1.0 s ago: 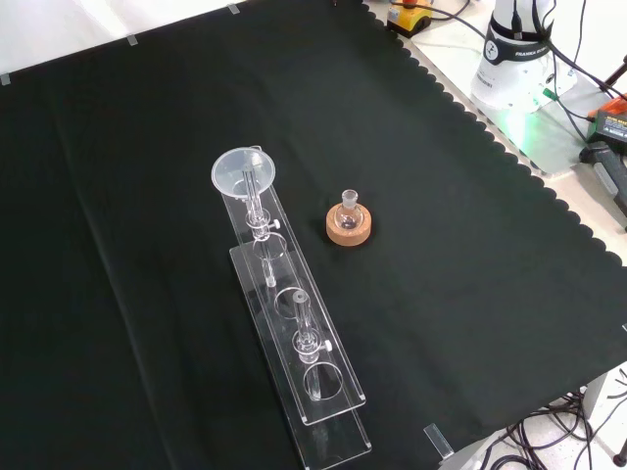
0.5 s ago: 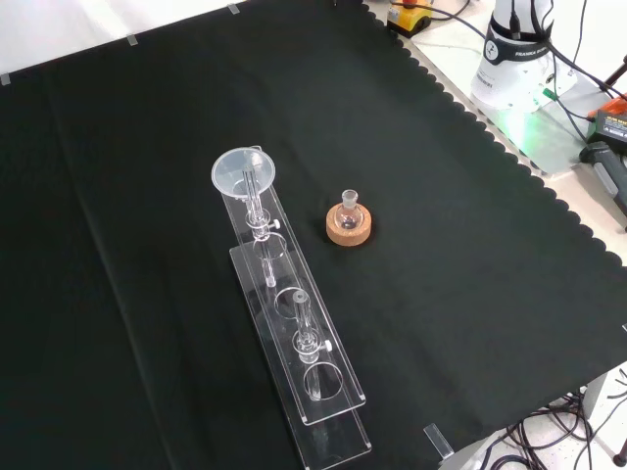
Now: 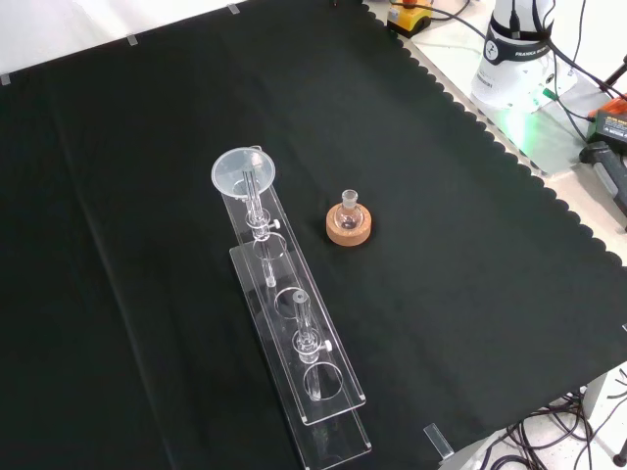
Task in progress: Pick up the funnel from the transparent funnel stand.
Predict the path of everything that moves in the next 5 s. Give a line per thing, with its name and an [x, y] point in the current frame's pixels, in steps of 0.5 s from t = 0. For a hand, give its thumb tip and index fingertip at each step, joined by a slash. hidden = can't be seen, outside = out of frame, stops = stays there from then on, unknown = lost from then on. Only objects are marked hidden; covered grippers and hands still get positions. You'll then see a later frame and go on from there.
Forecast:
five-fingered robot hand: outside outside outside [287, 66]/[197, 38] [279, 105]/[186, 83] [273, 144]/[179, 128] [271, 169]/[180, 159] [272, 184]/[184, 177] [275, 193]/[188, 187] [277, 200]/[193, 193] [274, 209]/[204, 198]

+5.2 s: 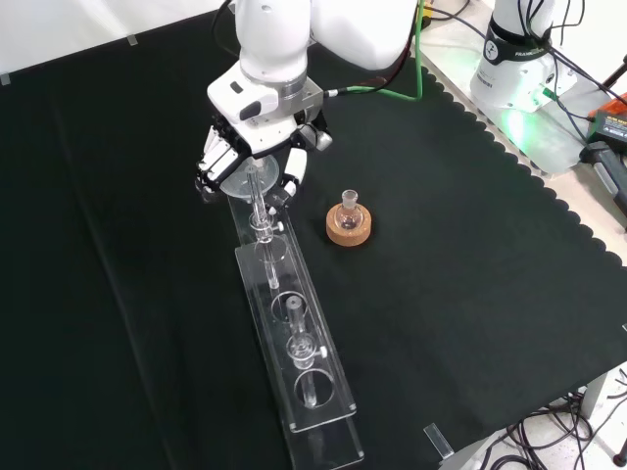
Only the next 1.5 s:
translucent plastic funnel: [249, 177] [250, 164] [257, 124] [265, 73]
transparent acrylic funnel stand: [294, 322] [279, 326] stops
glass tube with white stopcock: [303, 349] [283, 354] stops
five-fingered robot hand: [272, 212]/[208, 200] [268, 199]/[210, 181] [271, 162]/[216, 138] [283, 113]/[225, 88]

